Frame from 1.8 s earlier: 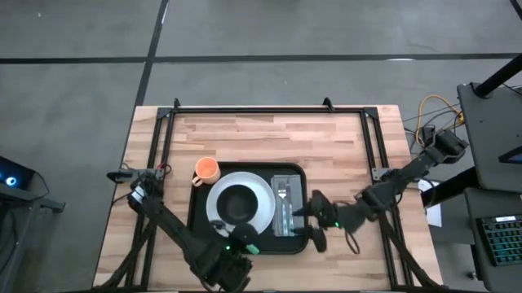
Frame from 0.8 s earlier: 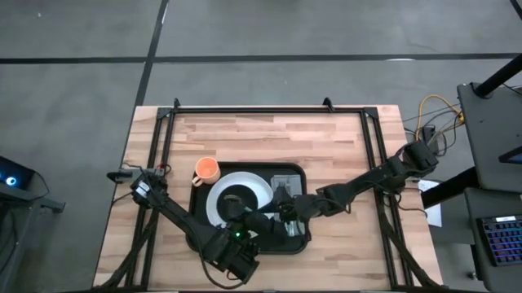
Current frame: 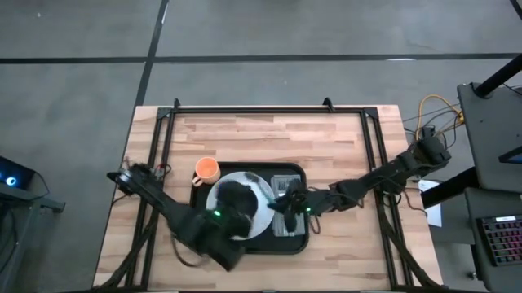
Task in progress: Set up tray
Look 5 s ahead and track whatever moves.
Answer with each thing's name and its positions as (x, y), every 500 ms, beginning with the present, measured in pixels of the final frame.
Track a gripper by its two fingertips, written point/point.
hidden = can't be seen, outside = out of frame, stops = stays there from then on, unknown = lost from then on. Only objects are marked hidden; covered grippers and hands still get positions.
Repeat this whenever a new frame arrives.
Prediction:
spoon with green handle: (263, 193) (290, 185) (296, 195) (294, 205) (294, 210) stops
robot's left gripper: (249, 187)/(247, 197) (205, 155)/(211, 174) (201, 158)/(205, 178) (206, 164)/(208, 184) (209, 172)/(210, 192) (208, 181)/(208, 202) (208, 181)/(207, 202) (208, 181)/(207, 202) (207, 181)/(207, 202) (195, 177)/(193, 198) (196, 164)/(198, 186)
robot's right gripper: (266, 205)/(266, 204) (291, 194)/(292, 193) (290, 211)/(290, 211) (290, 217)/(291, 217) (294, 224)/(295, 224) (292, 223)/(295, 224) (292, 225)/(297, 227) (291, 232)/(296, 233) (294, 244)/(298, 244) (312, 239)/(313, 237) (330, 216)/(331, 214)

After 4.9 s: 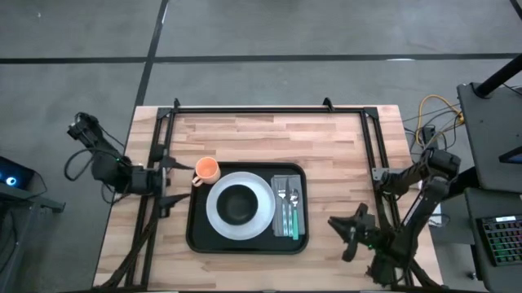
robot's left gripper: (193, 169)/(193, 191) (218, 166)/(216, 185) (232, 183)/(224, 200) (215, 179)/(208, 195) (207, 185)/(199, 201) (205, 188)/(196, 203) (206, 190)/(197, 205) (206, 190)/(197, 205) (206, 190)/(197, 205) (208, 190)/(201, 205) (210, 187)/(205, 202)
robot's right gripper: (328, 222)/(328, 219) (342, 211)/(342, 208) (328, 242)/(328, 239) (329, 279)/(327, 275) (340, 269)/(339, 264) (375, 279)/(371, 276) (373, 252)/(370, 249) (369, 240)/(366, 237) (364, 238)/(361, 236) (334, 196)/(334, 193) (334, 187)/(334, 184)

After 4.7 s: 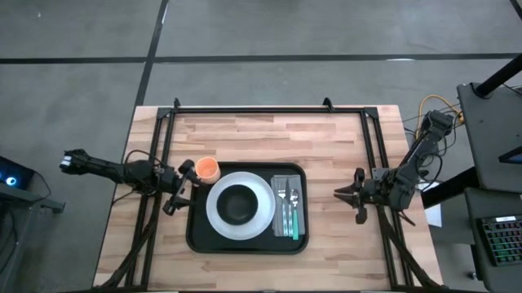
peach mug: (207, 171) (207, 171) (209, 163) (213, 159) (214, 159) (213, 160) stops
robot's left gripper: (209, 188)/(202, 203) (211, 181)/(208, 195) (212, 180)/(212, 194) (212, 174)/(217, 185) (216, 173)/(221, 185) (217, 166)/(221, 179) (210, 161)/(212, 175) (208, 166)/(209, 179) (203, 158)/(204, 173) (196, 146)/(203, 158) (190, 149)/(199, 157)
robot's right gripper: (334, 194)/(334, 192) (335, 182)/(336, 179) (333, 183)/(334, 181) (333, 183)/(334, 181) (331, 184)/(333, 182) (334, 184)/(335, 181) (341, 174)/(342, 171) (345, 169)/(346, 166) (345, 169)/(346, 166) (340, 176)/(341, 173) (340, 174)/(342, 172)

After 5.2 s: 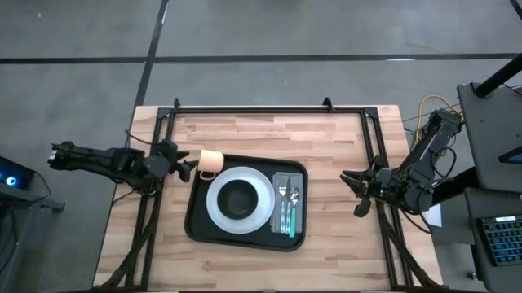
robot's left gripper: (191, 153)/(200, 161) (200, 164)/(209, 170) (206, 166)/(208, 168) (208, 165)/(208, 165) (206, 164)/(206, 164) (209, 168)/(209, 168) (212, 170)/(213, 171) (210, 163)/(211, 167) (213, 169)/(213, 175) (212, 179)/(212, 184) (212, 183)/(211, 188)
robot's right gripper: (340, 175)/(341, 172) (339, 180)/(340, 177) (338, 183)/(339, 180) (338, 183)/(339, 180) (338, 184)/(339, 181) (338, 184)/(339, 181) (338, 184)/(339, 181) (338, 186)/(338, 183) (336, 197)/(336, 194) (334, 229)/(333, 226) (333, 240)/(332, 237)

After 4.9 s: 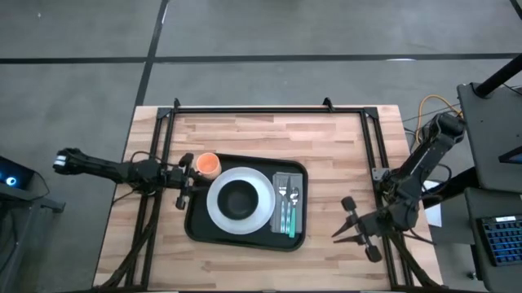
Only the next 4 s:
robot's right gripper: (332, 242)/(331, 238) (340, 238)/(338, 234) (344, 232)/(342, 229) (353, 228)/(351, 225) (356, 222)/(354, 220) stops

